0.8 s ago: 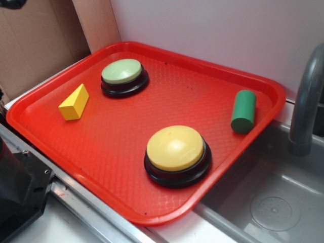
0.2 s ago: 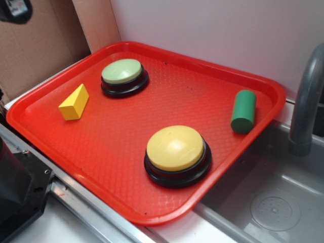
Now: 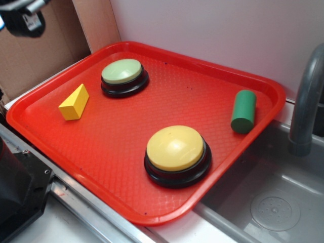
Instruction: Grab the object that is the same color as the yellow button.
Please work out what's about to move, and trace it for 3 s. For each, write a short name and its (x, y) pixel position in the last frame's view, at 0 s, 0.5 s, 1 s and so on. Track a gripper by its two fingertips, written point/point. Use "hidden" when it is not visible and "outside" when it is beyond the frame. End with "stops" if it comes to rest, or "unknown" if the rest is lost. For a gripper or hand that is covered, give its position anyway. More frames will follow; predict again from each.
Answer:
yellow triangular block: (75, 103) (75, 103) (75, 103) (78, 104) (77, 104) (68, 95) (69, 54)
robot's right gripper: (2, 30)/(35, 34) (19, 70)/(55, 67) (38, 91)/(74, 88) (68, 111)/(99, 109) (71, 111)/(97, 110) (68, 109)/(91, 108) (72, 62)/(96, 65)

